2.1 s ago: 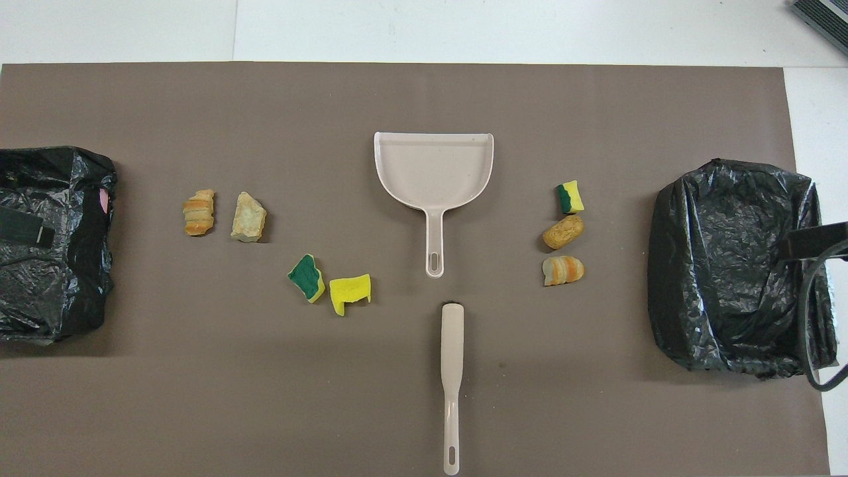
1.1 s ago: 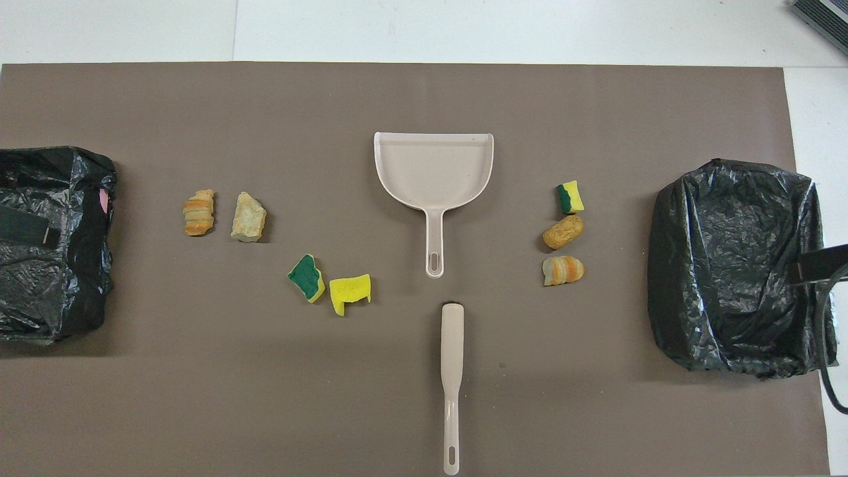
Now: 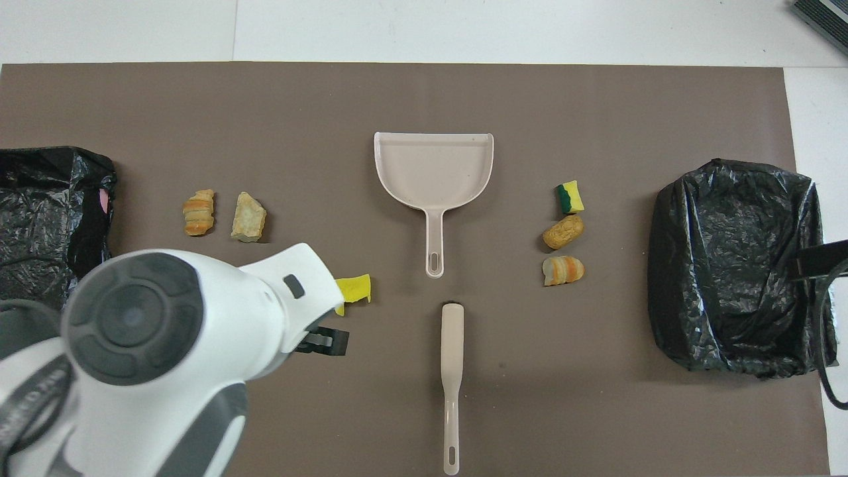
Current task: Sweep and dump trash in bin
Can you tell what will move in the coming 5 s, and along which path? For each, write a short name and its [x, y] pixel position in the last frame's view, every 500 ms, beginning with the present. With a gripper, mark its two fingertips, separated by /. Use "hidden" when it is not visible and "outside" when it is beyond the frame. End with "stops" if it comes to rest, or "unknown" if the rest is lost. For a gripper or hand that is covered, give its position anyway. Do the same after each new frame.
beige hand brush: [452, 387] [452, 387] [452, 387] [452, 387] [452, 387] [451, 387] [433, 393] [369, 366] [304, 321] [231, 275] [168, 247]
green and yellow sponge piece: hidden [306, 277] [306, 277] [306, 277] [306, 277] [306, 277] [306, 277] [299, 278] [271, 273] [239, 260] [237, 261]
notched yellow sponge piece: [350, 291] [350, 291] [350, 291] [350, 291] [350, 291] [350, 291] [350, 291] [337, 286] [315, 277] hidden [278, 258]
robot's left gripper: [325, 337]/[258, 325] [423, 383]/[365, 374] [459, 400]/[405, 392] [470, 413]/[420, 405] [471, 427]/[427, 418] [459, 426]/[438, 422] [438, 431]/[424, 428] [371, 404]/[356, 402] [309, 356]/[294, 354] [233, 315]/[216, 314] [155, 281]/[139, 283]
robot's right gripper: outside/[795, 269] outside/[795, 269] outside/[795, 269] [841, 251]/[762, 254] [726, 196]/[657, 200] [635, 173]/[574, 174] [572, 181]/[514, 178] [544, 189]/[486, 185] [484, 209]/[432, 203] [463, 226]/[413, 220] [460, 242]/[412, 237]

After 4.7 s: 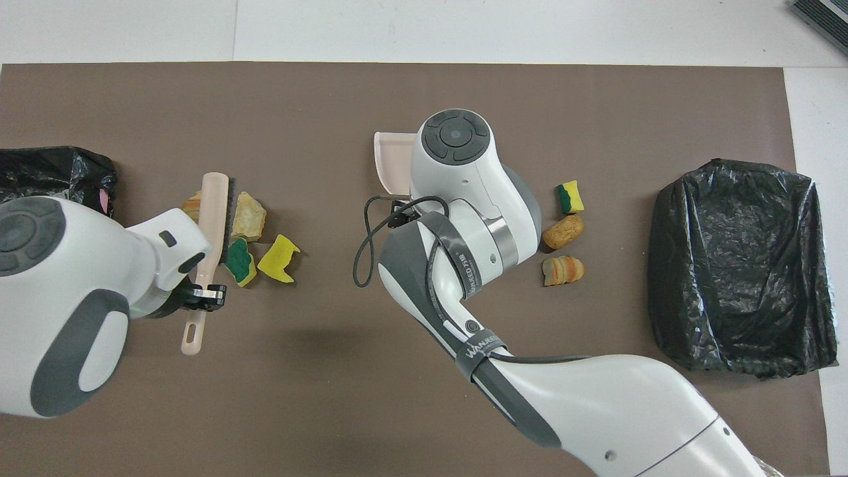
beige dustpan: [433, 186] [433, 186] [437, 184] [441, 176] [435, 198] [413, 246] [391, 279] [382, 291] stops
beige hand brush: [204, 262] [146, 239] [174, 252] [195, 263] [191, 275] [192, 282] [226, 282] [271, 286] [307, 301] [331, 317] [288, 299]
ridged croissant piece: [199, 212] [199, 212] [214, 216] [234, 221] [244, 224] [244, 224] [257, 223] [300, 229] [347, 245] [380, 265] [380, 266]
pale bread chunk: [248, 217] [248, 217] [248, 217] [260, 219] [270, 220] [270, 220] [283, 219] [325, 224] [372, 242] [404, 262] [404, 262]
green and yellow sponge piece: [237, 261] [237, 261] [237, 261] [242, 262] [245, 264] [245, 264] [260, 264] [300, 270] hidden hidden [366, 310]
notched yellow sponge piece: [278, 258] [278, 258] [278, 258] [279, 260] [280, 261] [280, 261] [294, 260] [334, 265] hidden hidden hidden
robot's left gripper: [208, 303]/[191, 302] [154, 277]/[138, 279] [172, 290]/[157, 291] [208, 297]/[194, 296] [187, 308]/[171, 310] [198, 317]/[182, 320] [235, 316]/[220, 319] [270, 319]/[256, 318] [322, 349]/[309, 345] [324, 359]/[310, 355] [286, 333]/[271, 331]
robot's right gripper: [458, 235]/[409, 229] [457, 242]/[415, 238] [443, 242]/[427, 240] [453, 230]/[435, 231] [509, 252]/[493, 262] [505, 274]/[495, 291] [469, 300]/[463, 318] [459, 313]/[452, 329] stops

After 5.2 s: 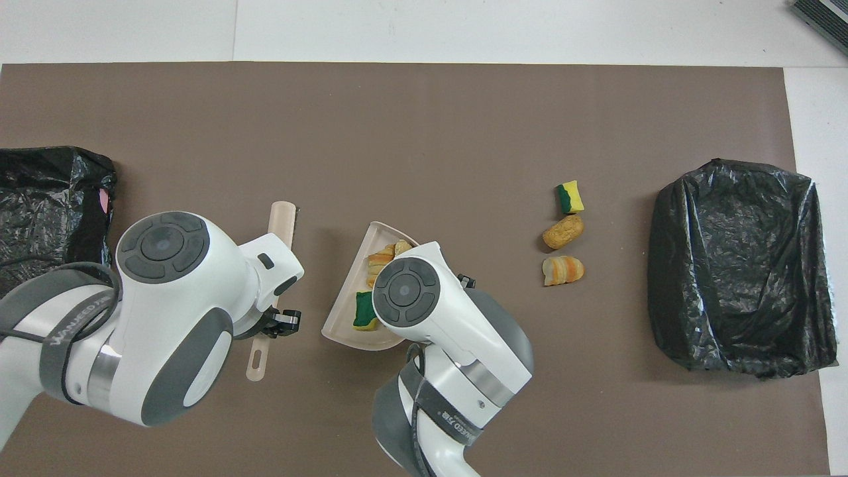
beige dustpan: [383, 291] [415, 245] [524, 206] [658, 207] [765, 229] [822, 246] [826, 253] [830, 258] [839, 253] [804, 221] [716, 188]
beige hand brush: [270, 290] [265, 286] [276, 293] [334, 333] [403, 406] [402, 425] [404, 422] stops
ridged croissant piece: [380, 266] [417, 218] [520, 178] [641, 180] [747, 201] [809, 220] [794, 229] [755, 239] [725, 245] hidden hidden
pale bread chunk: [404, 262] [445, 219] [554, 180] [680, 180] [784, 201] [842, 216] [830, 219] [789, 221] [759, 222] hidden hidden
green and yellow sponge piece: [366, 310] [399, 259] [501, 221] [630, 226] [739, 249] [803, 267] [799, 275] [777, 284] [758, 290] [749, 289] [745, 289]
notched yellow sponge piece: hidden [436, 264] [542, 229] [673, 233] [780, 254] [841, 273] [838, 272] [809, 272] [782, 271] stops
robot's left gripper: [272, 329]/[256, 328] [268, 327]/[252, 326] [269, 328]/[253, 327] [346, 372]/[329, 373] [415, 452]/[400, 453] [413, 469]/[398, 470] [413, 466]/[398, 467] [416, 459]/[401, 460] [413, 460]/[399, 460] [417, 454]/[388, 454] [407, 401]/[353, 397]
robot's right gripper: [462, 313]/[455, 329] [503, 280]/[493, 296] [620, 246]/[608, 263] [778, 245]/[769, 263] outside outside outside outside outside outside [841, 231]/[823, 251]

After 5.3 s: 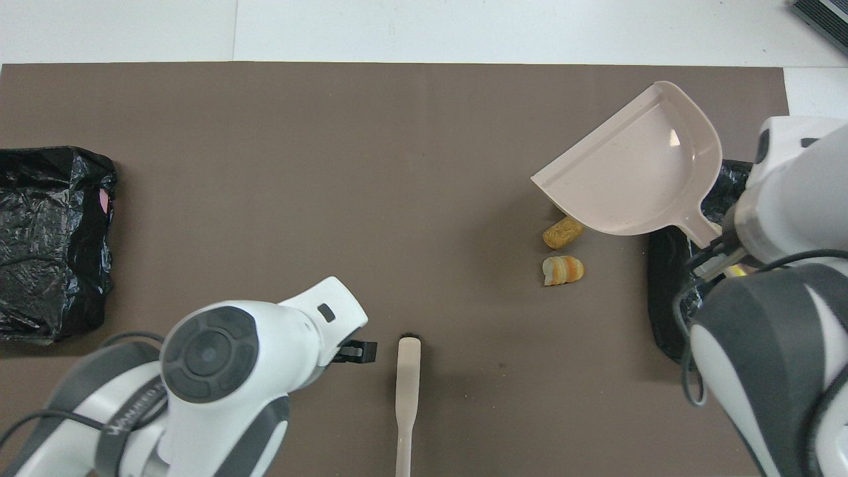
beige dustpan: [643, 170] [522, 177] [441, 179] [398, 196] [390, 201] stops
beige hand brush: [407, 419] [407, 419] [407, 419] [407, 419] [407, 419] [407, 419] [407, 419] [407, 419] [407, 419] [407, 419] [433, 410]
robot's left gripper: [361, 349]/[303, 344] [279, 264]/[214, 261] [176, 220]/[104, 215] [124, 218]/[45, 211] [115, 222]/[36, 215] [108, 224]/[25, 215] [106, 224]/[22, 215] [108, 218]/[24, 209] [144, 206]/[64, 193] [275, 208]/[210, 198] [373, 225]/[318, 218]
robot's right gripper: [731, 241]/[710, 255] [554, 252]/[534, 256] [448, 245]/[430, 244] [404, 257]/[387, 256] [405, 253]/[368, 251] [440, 275]/[380, 271] [442, 393]/[383, 388] [427, 436]/[374, 429] [426, 449]/[375, 442] [409, 451]/[389, 448] [426, 446]/[412, 444]

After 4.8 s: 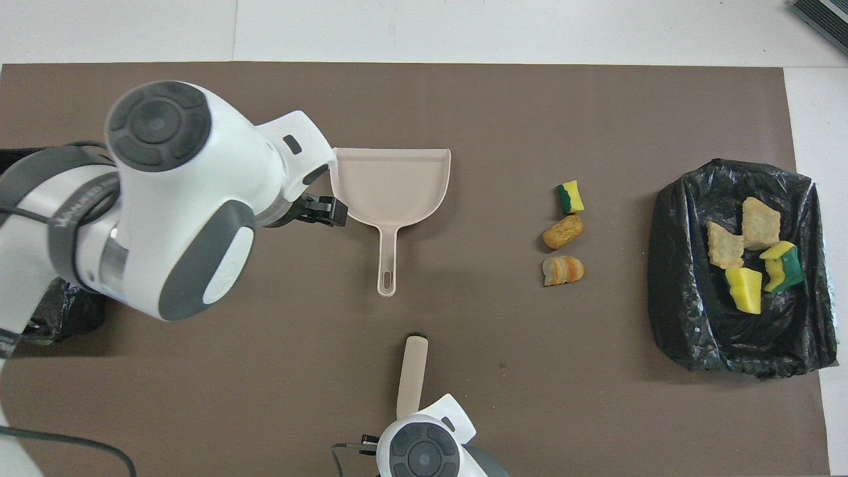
beige dustpan: [390, 201] [390, 201] [390, 201] [389, 201] [387, 198] [378, 198] [384, 223] [393, 242] [396, 248] [395, 252] [394, 254]
beige hand brush: [407, 419] [477, 392] [575, 335] [639, 266] [616, 254] [583, 273] [582, 256] [581, 287] [590, 310] [563, 312] [524, 307]
small yellow-green sponge piece: [570, 197] [570, 197] [570, 197] [570, 197] [568, 198] [558, 198] [558, 182] [563, 211] [563, 229] [560, 229] [524, 226]
brown nugget: [562, 232] [562, 232] [562, 232] [562, 232] [560, 233] [545, 239] [521, 245] [517, 246] [517, 246] [514, 247] [480, 249]
striped bread roll piece: [563, 270] [563, 270] [563, 270] [563, 270] [563, 270] [558, 271] [542, 277] [539, 278] [539, 278] [533, 279] [498, 278]
robot's left gripper: [328, 217]/[269, 208] [390, 227]/[338, 222] [406, 243]/[357, 239] [404, 240]/[371, 238] [389, 238]/[372, 236] [349, 241]/[335, 230] [335, 248]/[329, 232] [342, 262]/[338, 245] [341, 267]/[337, 250] [339, 271]/[335, 255] [337, 274]/[333, 257]
robot's right gripper: [408, 449]/[395, 447] [485, 430]/[470, 428] [587, 370]/[571, 371] [667, 279]/[652, 286] [643, 272]/[630, 279] [599, 299]/[586, 303] [589, 283]/[575, 285] [601, 310]/[587, 313] [605, 334]/[591, 337] [573, 338]/[561, 338] [533, 332]/[520, 332]

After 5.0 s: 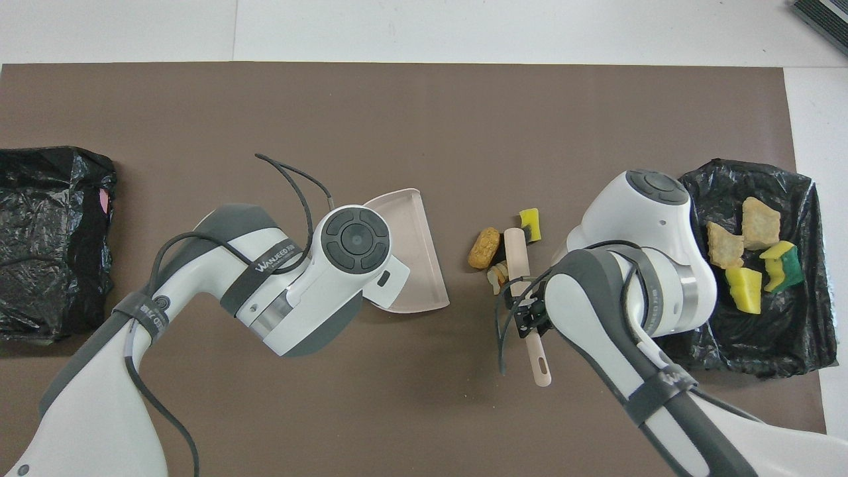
beige dustpan: [394, 254] [394, 254] [393, 258] [392, 265] [390, 276] [389, 281] [383, 281] [336, 265] [207, 237] [61, 228] [7, 236]
beige hand brush: [527, 306] [471, 315] [472, 313] [526, 320] [506, 333] [457, 341] [465, 334] [482, 352] [462, 394] [449, 408] [447, 411]
small yellow-green sponge piece: [529, 225] [456, 236] [426, 246] [443, 265] [436, 285] [407, 304] [389, 309] [344, 295] [221, 271] [106, 261] hidden
brown nugget: [484, 248] [425, 262] [401, 271] [399, 281] [396, 291] hidden [371, 298] [328, 285] [200, 261] [83, 252] hidden
striped bread roll piece: [502, 277] [461, 287] [467, 286] [468, 286] [457, 292] [426, 308] [411, 314] [371, 300] [252, 275] [94, 267] [4, 278]
robot's left gripper: [337, 274]/[333, 257] [337, 274]/[333, 258] [337, 274]/[334, 257] [337, 275]/[336, 258] [333, 284]/[333, 267] [331, 291]/[330, 274] [329, 290]/[329, 272] [292, 274]/[291, 256] [145, 250]/[145, 230] outside outside
robot's right gripper: [536, 331]/[523, 332] [467, 350]/[455, 351] [479, 323]/[466, 322] [554, 332]/[541, 335] [520, 357]/[507, 360] [465, 371]/[453, 372] [463, 351]/[450, 352] [505, 377]/[489, 378] [467, 429]/[452, 429] [456, 440]/[442, 439] [452, 442]/[438, 442]

